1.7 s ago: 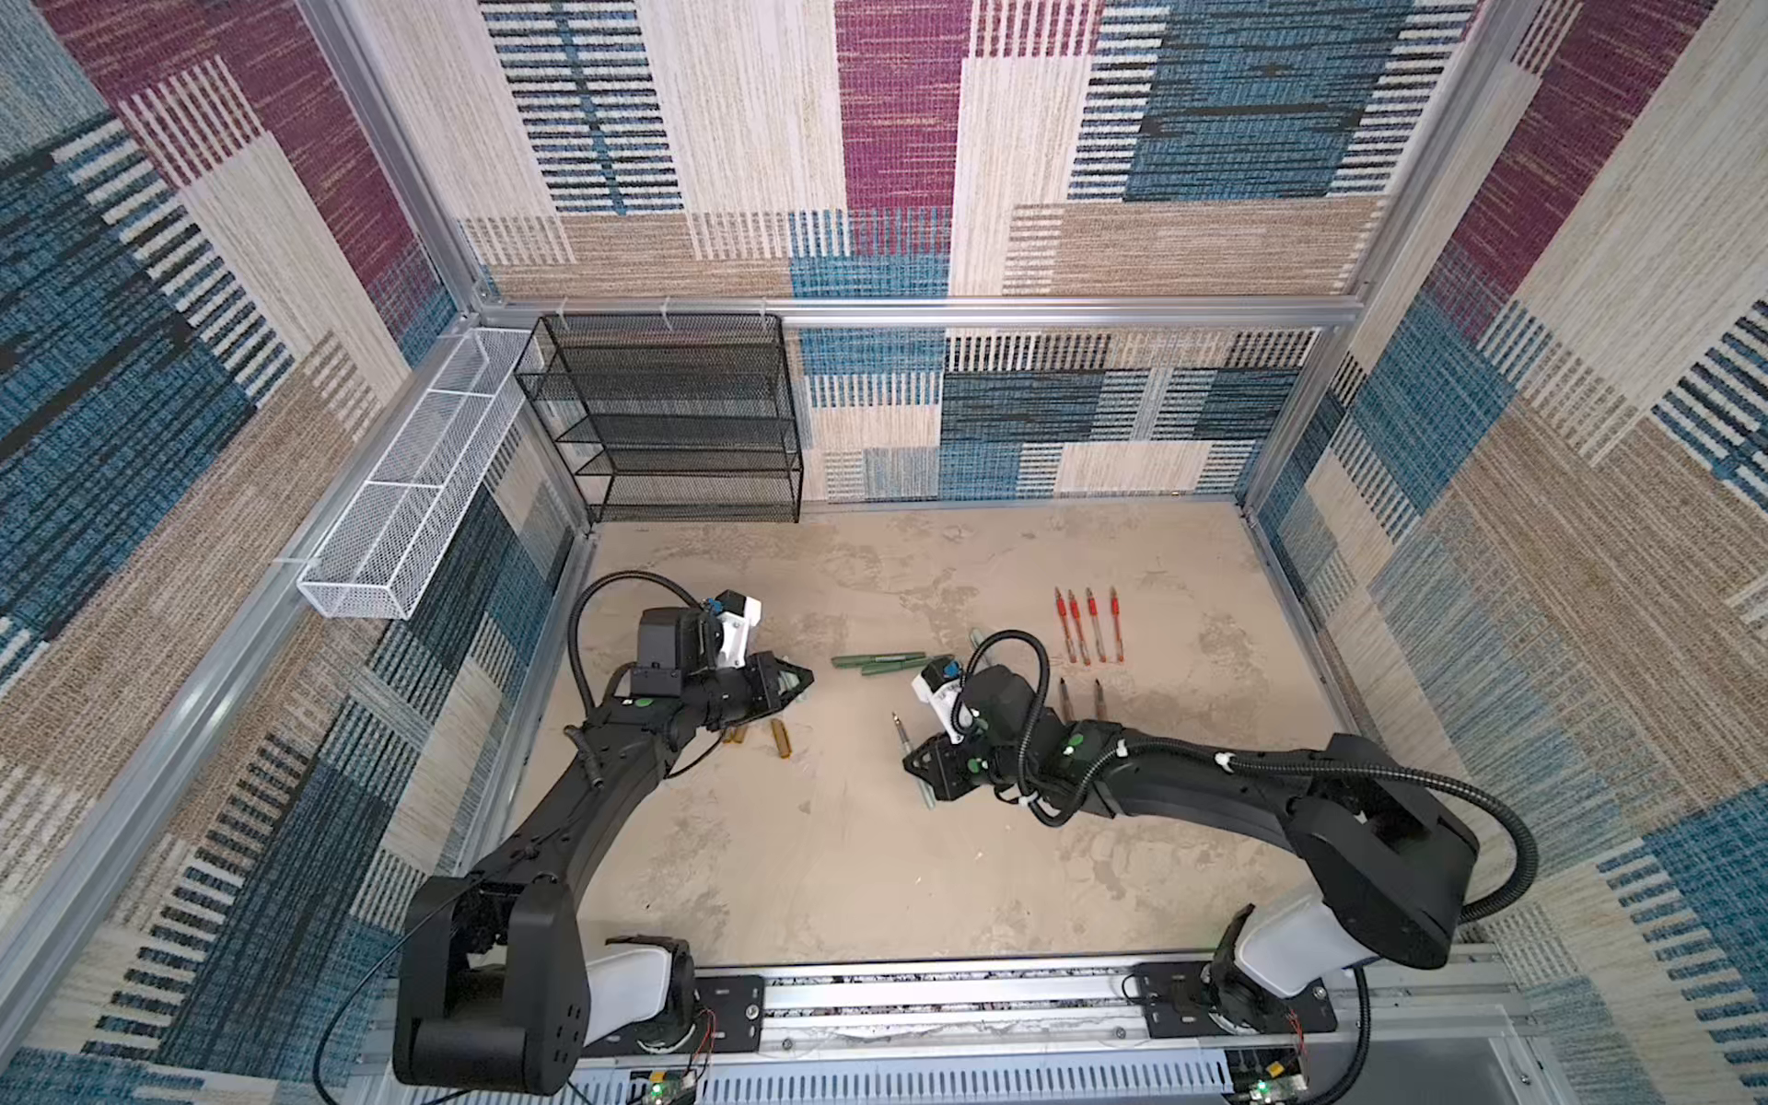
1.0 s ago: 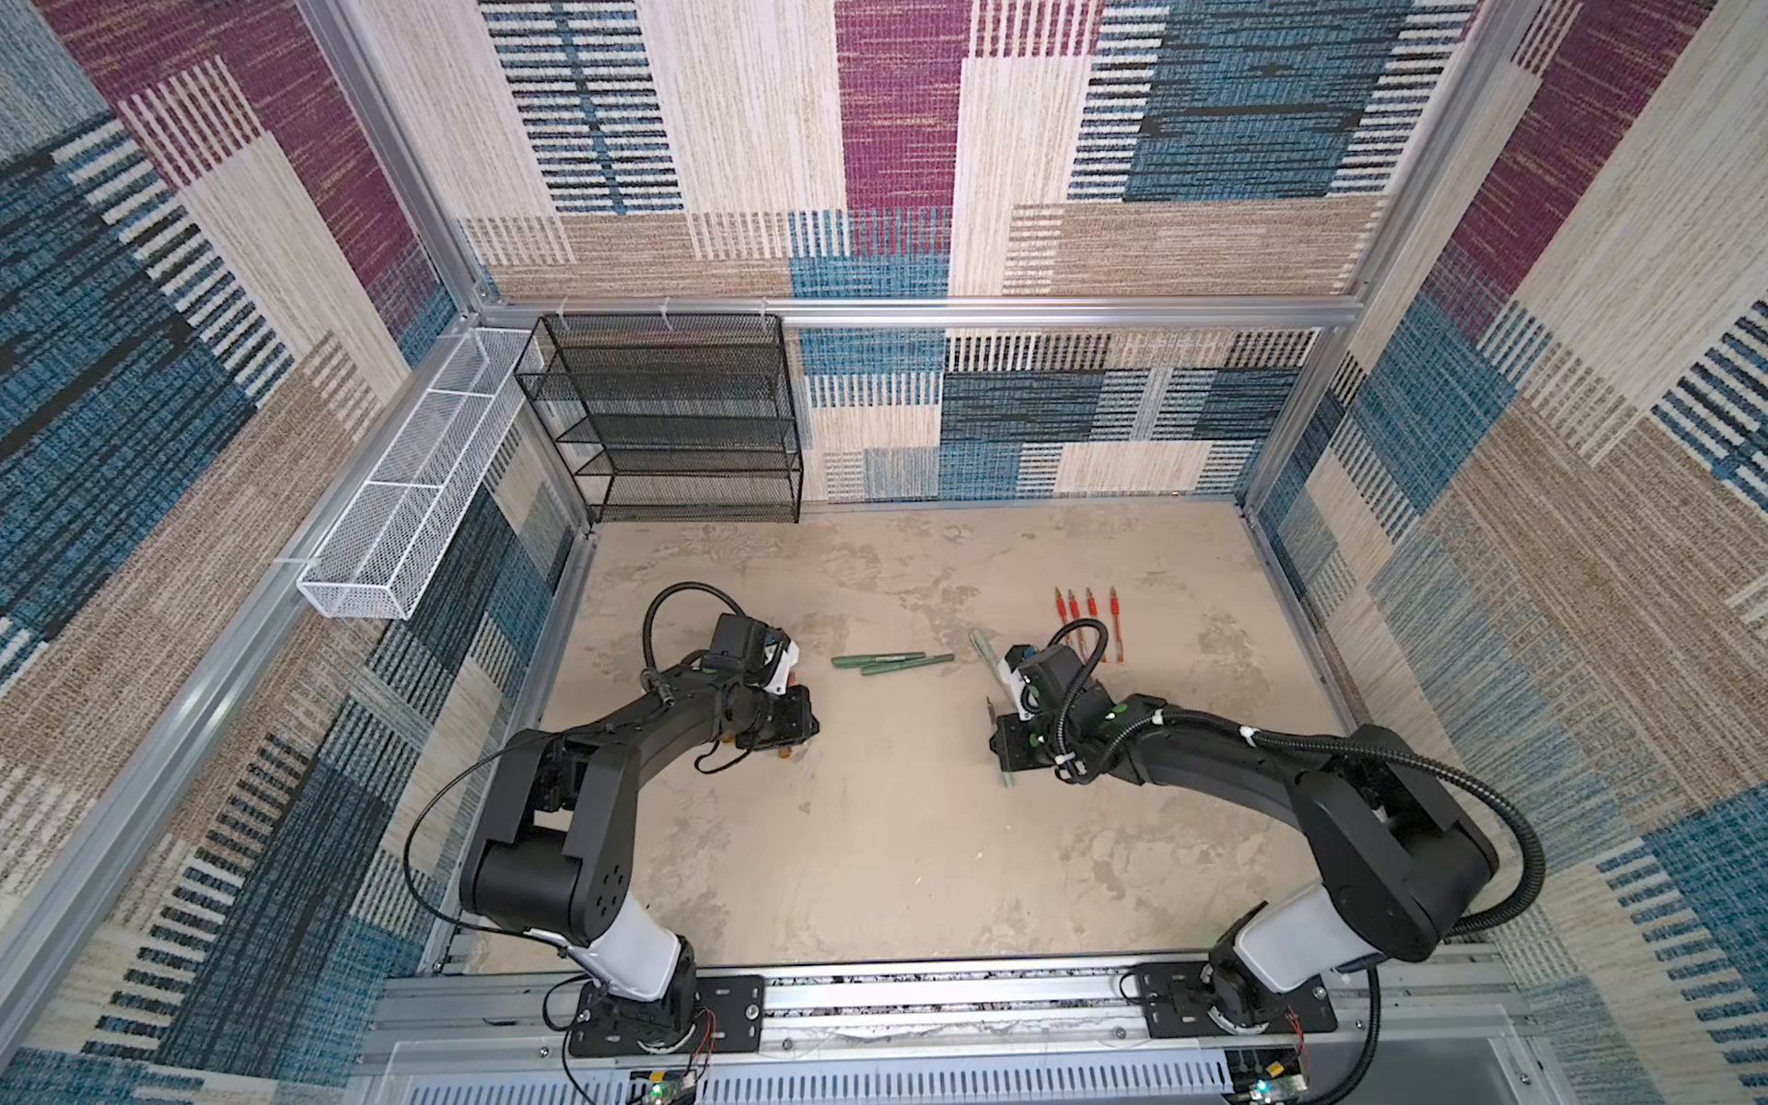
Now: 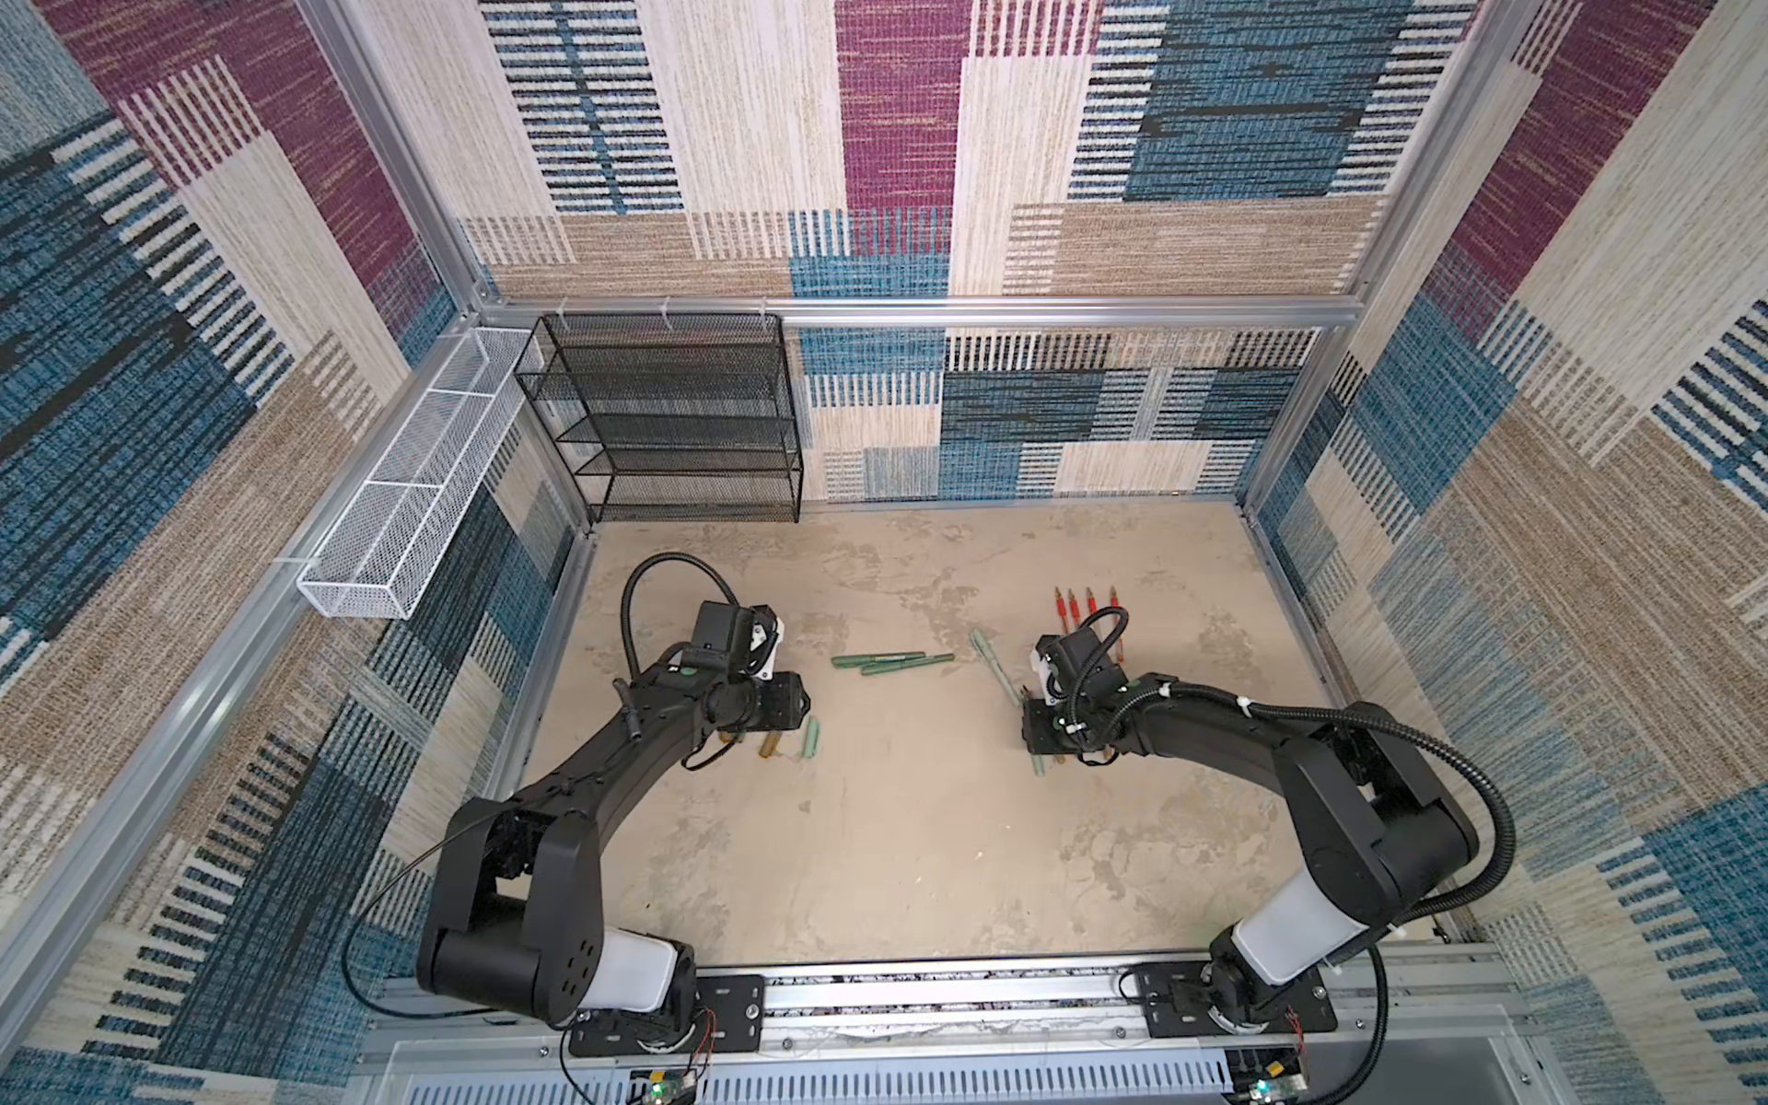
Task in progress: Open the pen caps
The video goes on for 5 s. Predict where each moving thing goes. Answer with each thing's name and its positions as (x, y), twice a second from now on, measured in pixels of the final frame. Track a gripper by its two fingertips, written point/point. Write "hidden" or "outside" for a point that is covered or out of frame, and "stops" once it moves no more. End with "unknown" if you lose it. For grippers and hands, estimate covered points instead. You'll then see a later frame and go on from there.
light green pen body: (1003, 680) (1003, 680) (1003, 680) (1003, 680) (965, 680) (855, 709) (821, 721) (812, 718) (812, 718) (934, 765) (1017, 729)
light green pen cap: (981, 644) (981, 644) (981, 644) (987, 648) (945, 645) (833, 669) (798, 682) (790, 680) (790, 680) (807, 680) (826, 729)
robot's left gripper: (778, 706)/(809, 704) (750, 677)/(792, 677) (710, 662)/(762, 657) (703, 660)/(756, 655) (732, 655)/(778, 651) (775, 665)/(807, 656) (797, 664)/(803, 662) (795, 664)/(799, 662) (794, 668)/(799, 666) (812, 666)/(817, 664) (834, 720)/(840, 720)
robot's right gripper: (1026, 735)/(1038, 734) (1014, 687)/(1031, 687) (994, 672)/(1012, 671) (998, 677)/(1005, 677) (969, 677)/(973, 677) (843, 712)/(847, 710) (812, 720)/(816, 718) (793, 710)/(808, 701) (801, 710)/(802, 710) (923, 765)/(929, 763) (1007, 729)/(1013, 729)

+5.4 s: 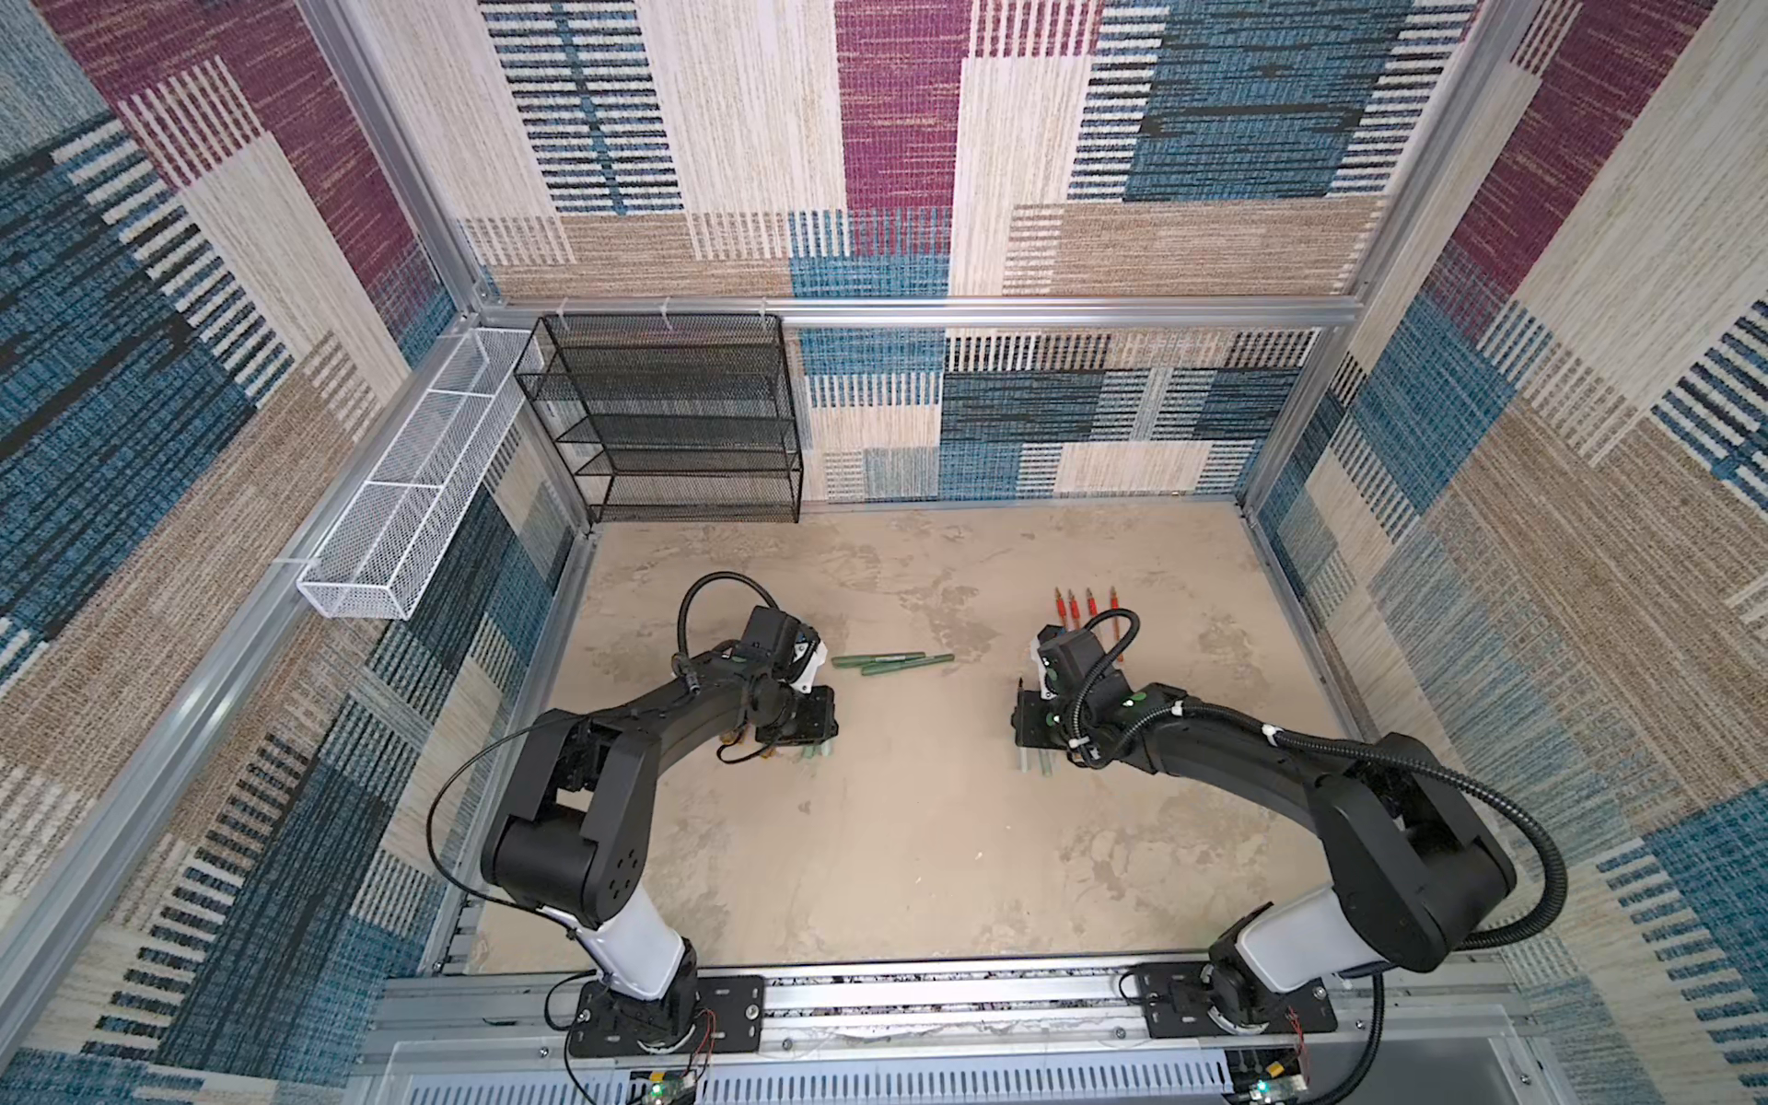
light green pen body: (1022, 727) (1019, 735) (981, 740) (960, 746) stops
dark green pen body: (914, 663) (914, 663) (914, 663) (914, 663) (910, 672) (902, 695) (895, 709) (892, 706) (870, 701) (830, 709) (820, 713)
dark green pen cap: (881, 669) (881, 669) (881, 669) (881, 669) (877, 671) (870, 680) (869, 684) (869, 675) (846, 665) (805, 676) (798, 680)
robot's left gripper: (828, 730)/(835, 730) (813, 711)/(837, 711) (784, 681)/(820, 685) (713, 660)/(758, 656) (705, 658)/(753, 653) (706, 658)/(753, 653) (705, 657)/(752, 651) (717, 656)/(761, 649) (774, 665)/(806, 652) (797, 661)/(807, 656) (800, 657)/(804, 655)
robot's right gripper: (1014, 721)/(1020, 721) (1024, 721)/(1041, 722) (985, 663)/(1019, 664) (915, 622)/(947, 620) (916, 659)/(942, 659) (892, 707)/(917, 701) (882, 708)/(903, 698) (901, 724)/(906, 721) (862, 703)/(867, 701) (823, 714)/(827, 712) (798, 709)/(812, 700)

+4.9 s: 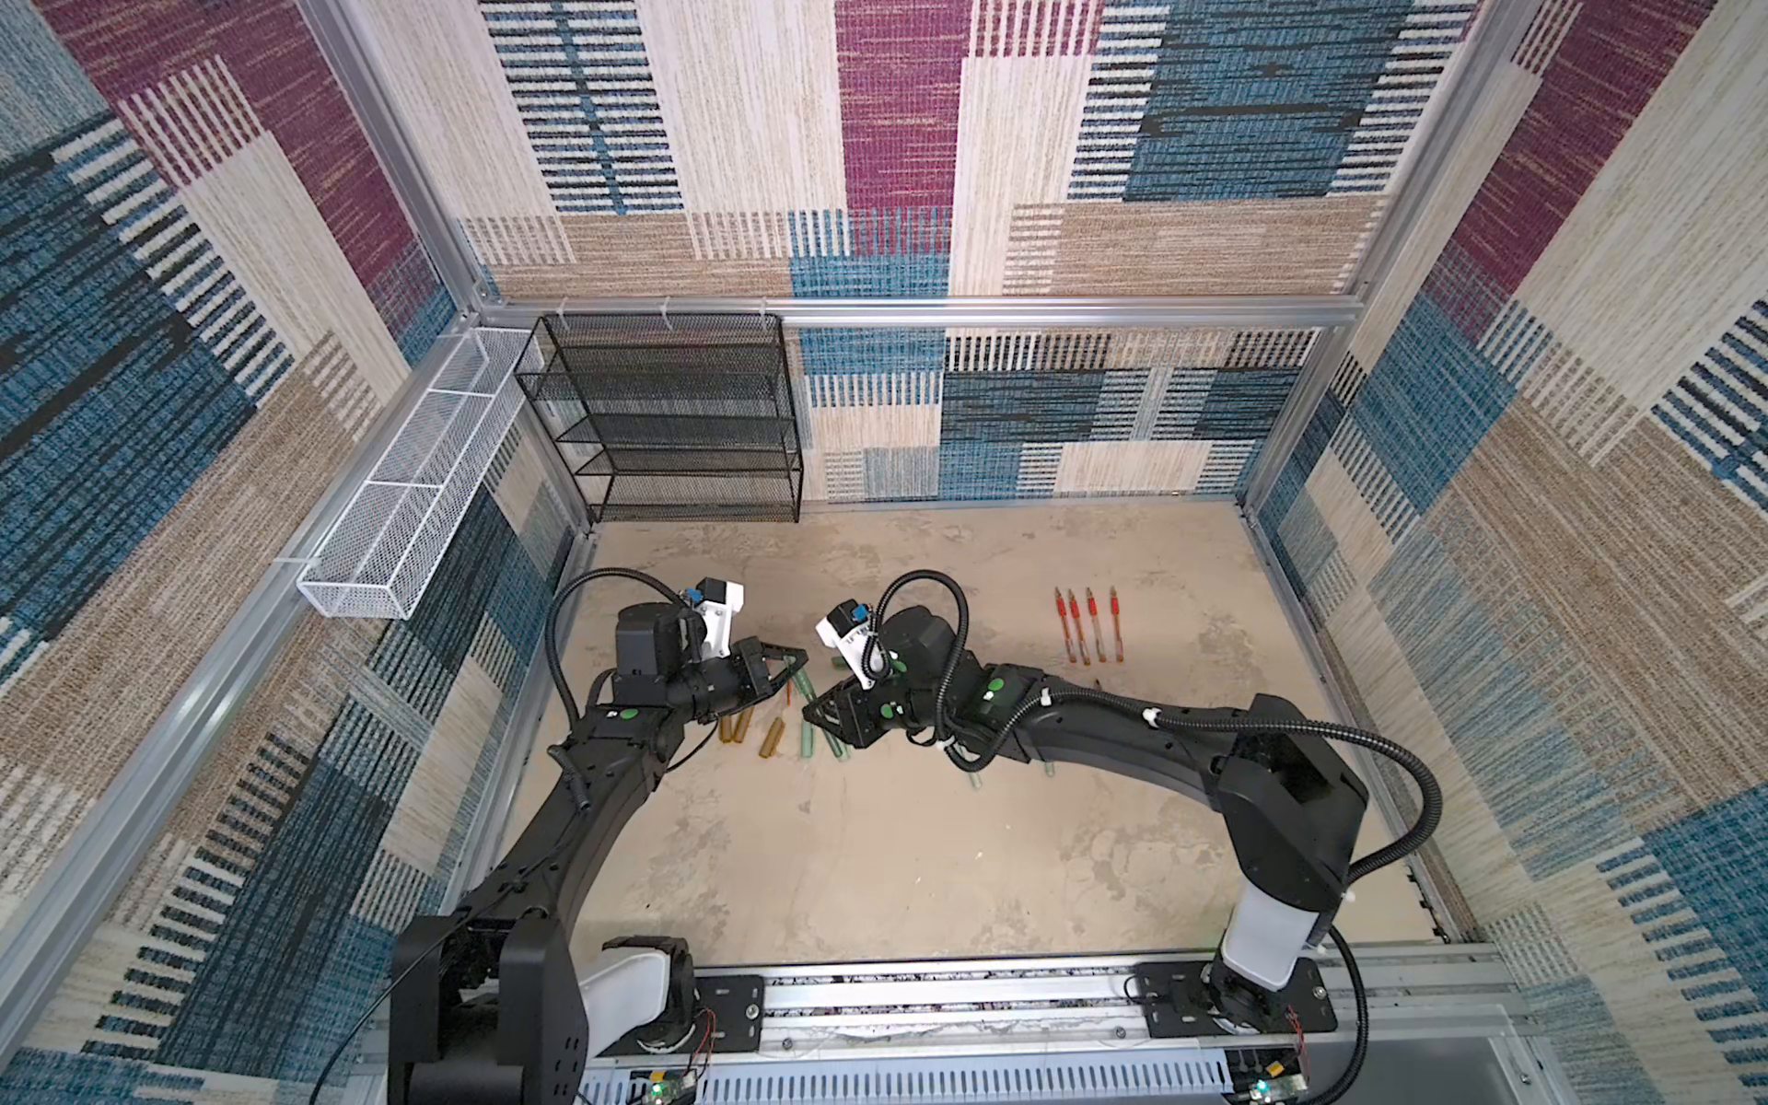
dark green pen body: (821, 713) (818, 715) (889, 721) (960, 727) (1010, 731) stops
dark green pen cap: (798, 680) (796, 682) (812, 692) (828, 701) (846, 724) (862, 739) stops
robot's left gripper: (800, 658)/(804, 656) (795, 664)/(799, 661) (783, 650)/(787, 647) (817, 664)/(822, 662) (855, 713)/(861, 712) (851, 730)/(866, 728) (833, 697)/(868, 696) (752, 660)/(802, 659) (712, 656)/(766, 648) stops
robot's right gripper: (804, 714)/(818, 706) (806, 713)/(810, 710) (860, 763)/(865, 760) (939, 736)/(945, 734) (1012, 716)/(1019, 717) (1007, 721)/(1026, 722) (960, 660)/(987, 659) (886, 615)/(911, 614) (871, 666)/(894, 661) (868, 681)/(878, 676) (893, 680)/(897, 678)

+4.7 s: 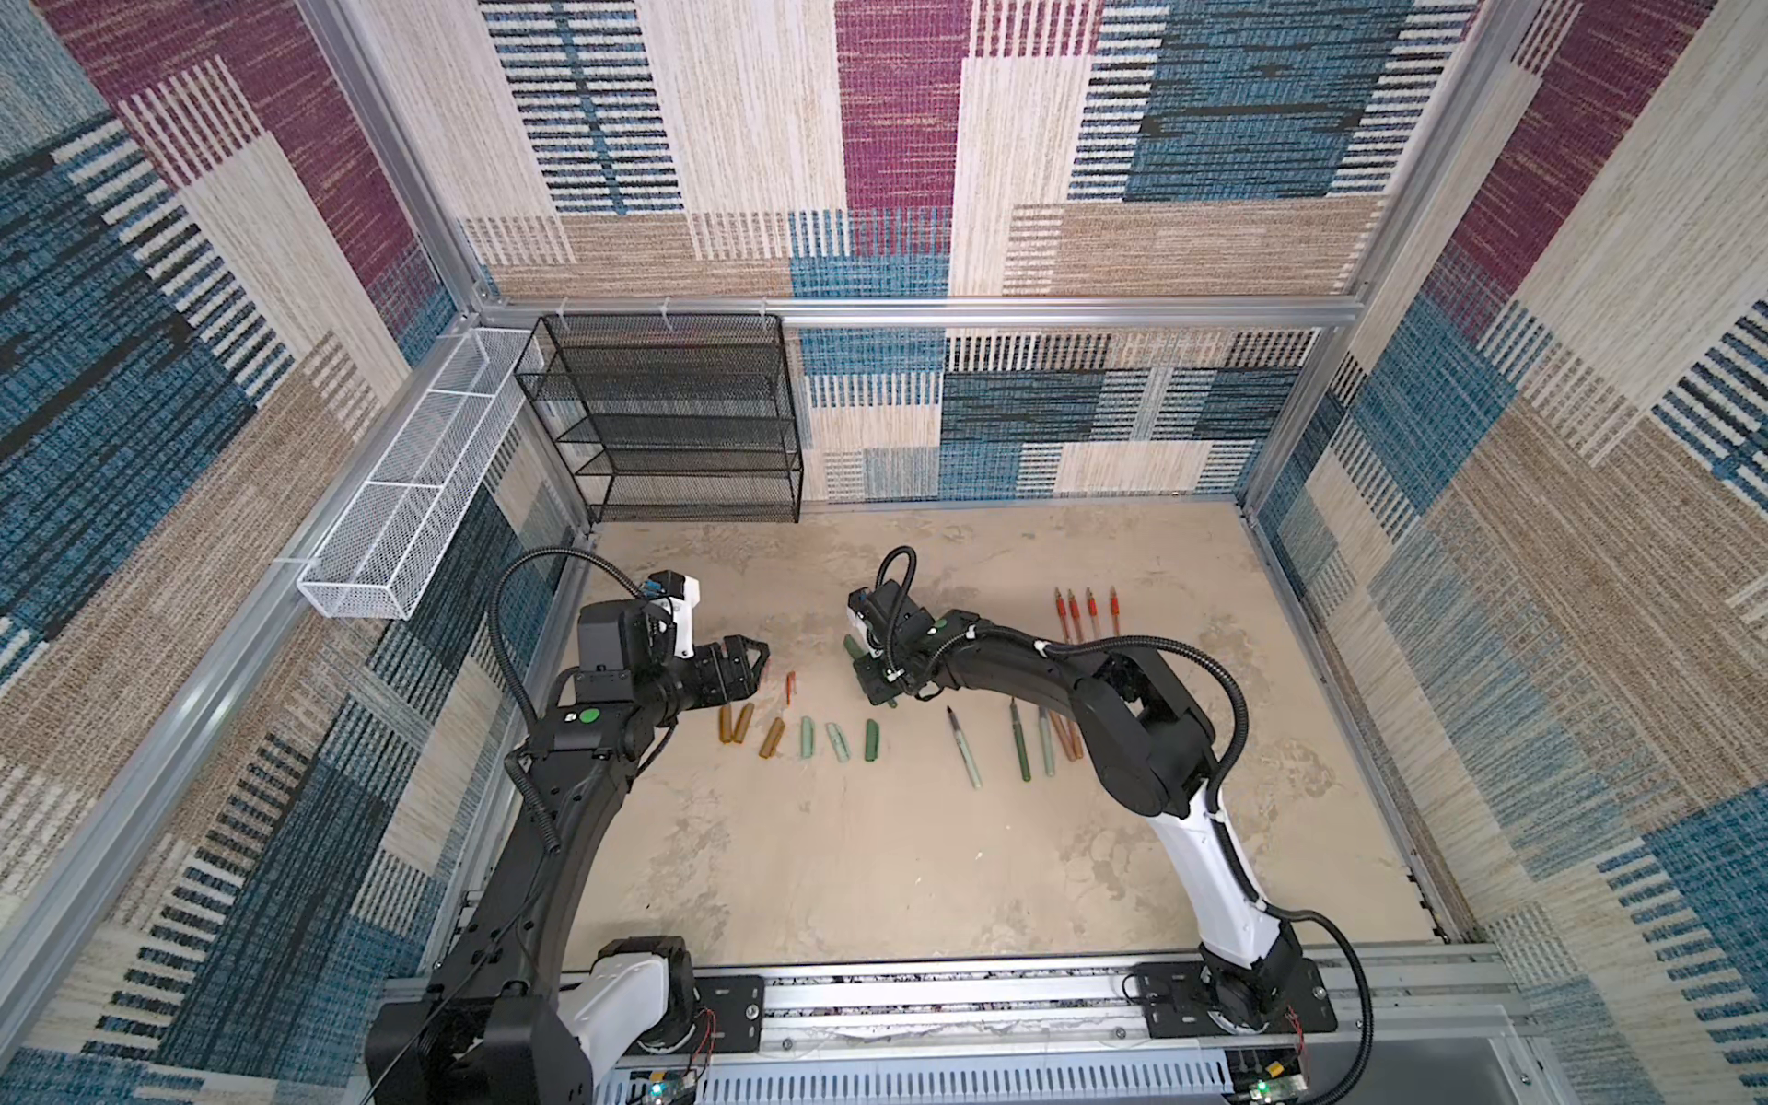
dark green pen body: (876, 680) (893, 678) (874, 688) (838, 708) (841, 730) (887, 759) (961, 741) (990, 732) stops
dark green pen cap: (854, 652) (869, 642) (849, 648) (813, 670) (796, 675) (791, 655) (826, 664) (870, 710) (895, 746) stops
robot's left gripper: (711, 659)/(766, 649) (731, 657)/(779, 646) (774, 663)/(809, 652) (799, 658)/(815, 652) (809, 660)/(814, 658) (807, 660)/(812, 658) (832, 645)/(838, 643) (894, 723)/(901, 723) (875, 737)/(903, 736) (804, 654)/(863, 659) (684, 682)/(752, 682)
robot's right gripper: (876, 678)/(880, 676) (894, 675)/(899, 673) (869, 684)/(872, 682) (826, 709)/(829, 707) (805, 715)/(815, 709) (810, 715)/(811, 715) (957, 740)/(962, 740) (1004, 739)/(1009, 739) (998, 714)/(1025, 714) (1097, 648)/(1168, 659) (1170, 656)/(1244, 668)

